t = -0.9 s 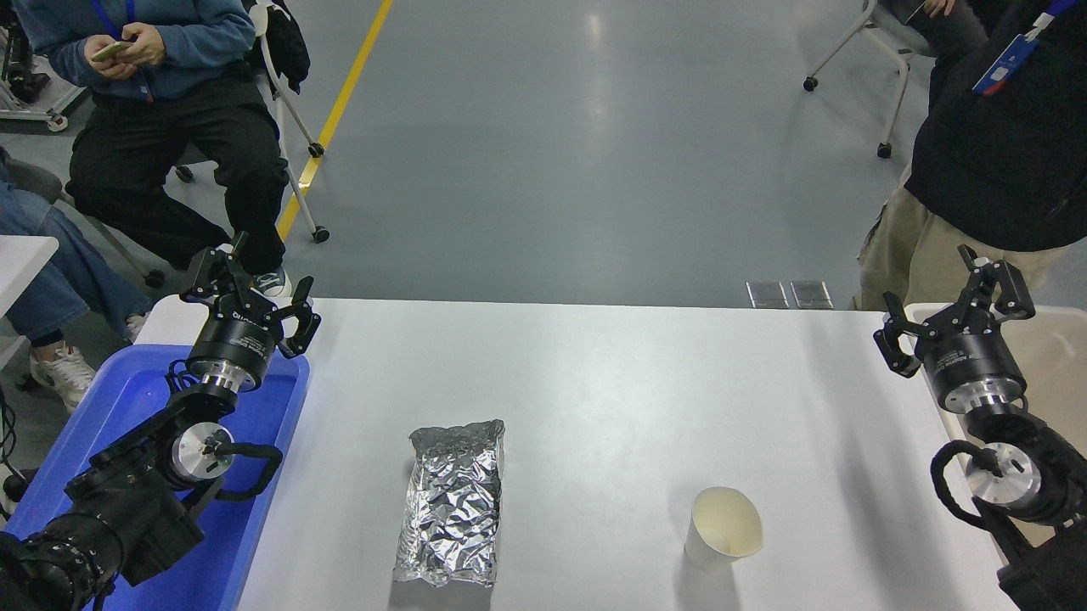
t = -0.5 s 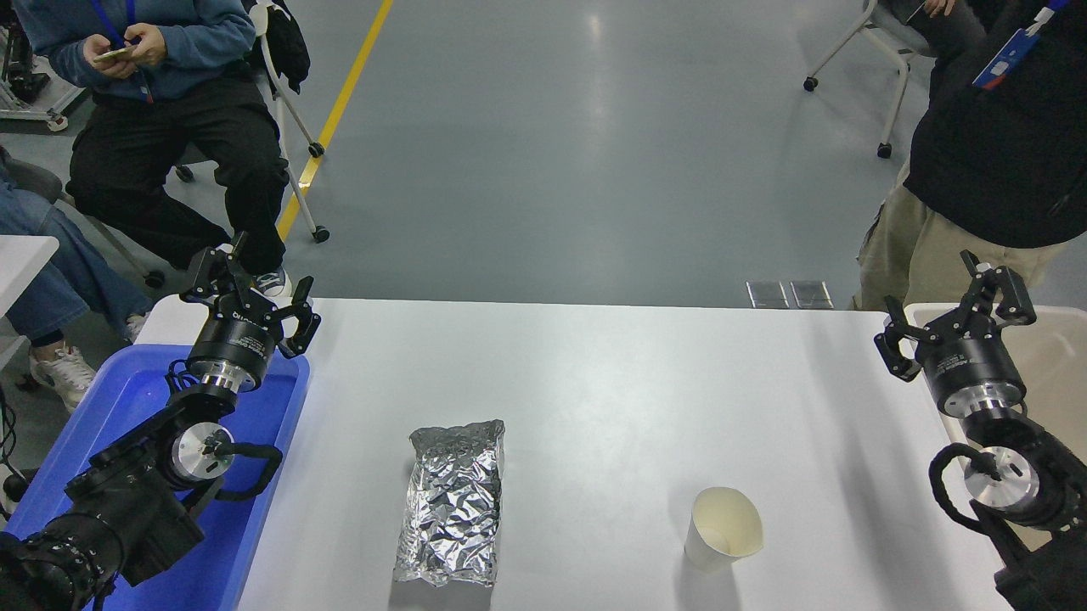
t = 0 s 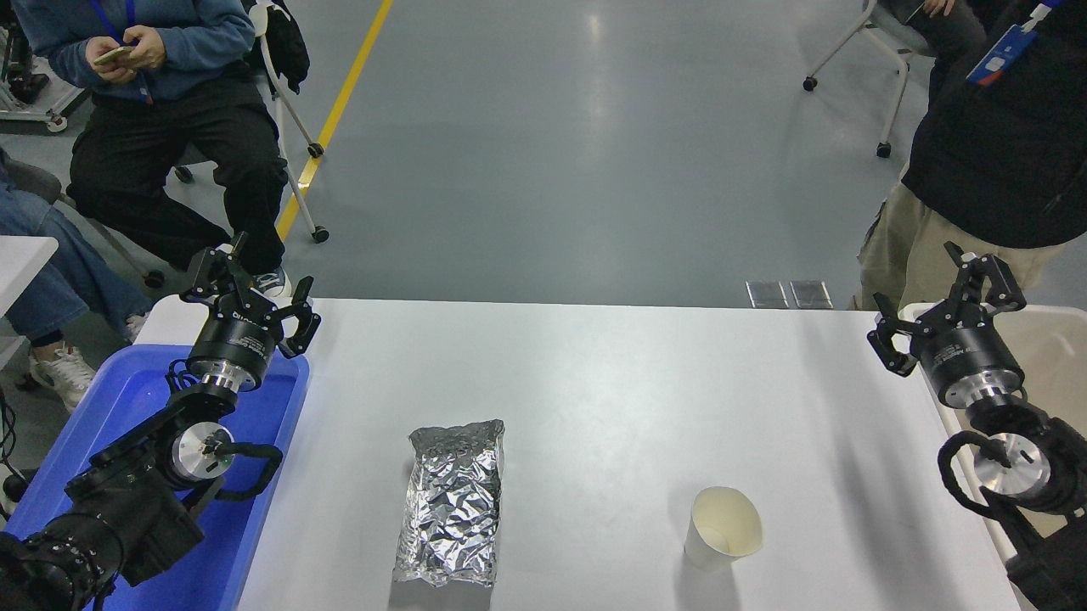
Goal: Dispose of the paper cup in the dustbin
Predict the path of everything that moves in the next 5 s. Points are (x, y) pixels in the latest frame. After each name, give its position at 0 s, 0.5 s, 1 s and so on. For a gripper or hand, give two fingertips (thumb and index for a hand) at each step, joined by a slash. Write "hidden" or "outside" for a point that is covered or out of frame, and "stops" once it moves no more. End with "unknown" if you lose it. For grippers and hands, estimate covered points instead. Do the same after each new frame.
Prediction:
white paper cup: (724, 528) (724, 528) (724, 528) (724, 528) (724, 528) (724, 528) (724, 528) (724, 528) (718, 523) (733, 465) (768, 379)
right gripper: (878, 295)/(949, 244) (860, 266)/(904, 201) (811, 284)/(810, 228) (765, 344)/(733, 325) (751, 409)/(710, 432) (754, 457)/(711, 499) (750, 475)/(709, 517) (739, 484)/(708, 514) (735, 491)/(715, 502) (756, 440)/(739, 440) (793, 356)/(775, 353)

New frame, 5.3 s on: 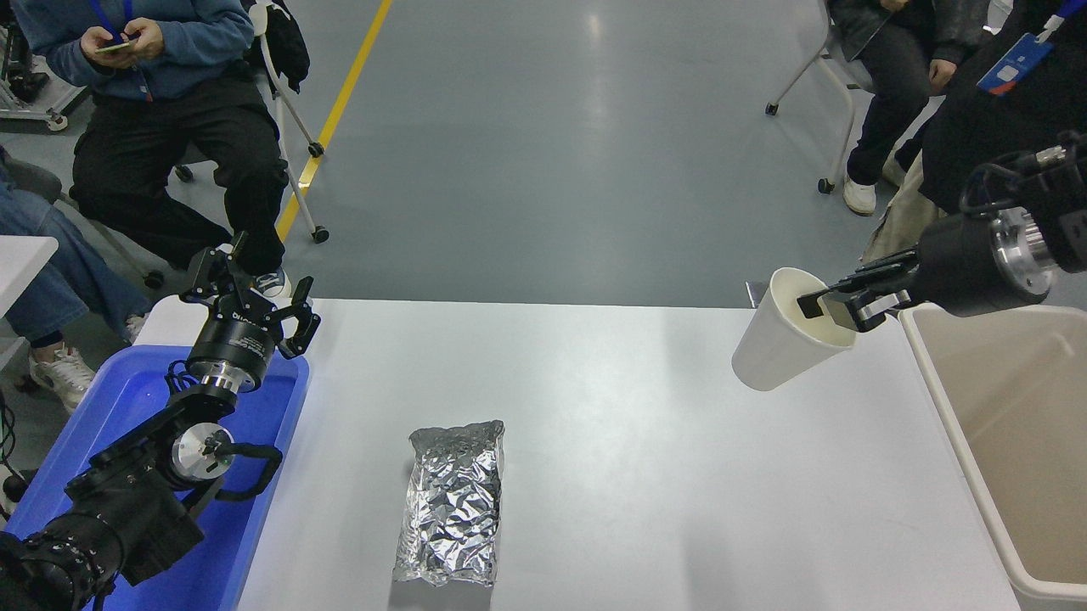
white paper cup: (790, 331) (852, 294) (977, 255) (1067, 257) (1085, 323) (1082, 386) (1080, 412) (1061, 443) hidden hidden hidden
right gripper: (817, 307)/(798, 304) (885, 277)/(866, 274) (1022, 249)/(1004, 246) outside outside outside outside outside outside outside (1050, 394)/(1055, 355)
standing person's hand: outside outside outside outside outside outside outside outside (1067, 309)/(1085, 317) outside (1016, 351)/(1026, 406)

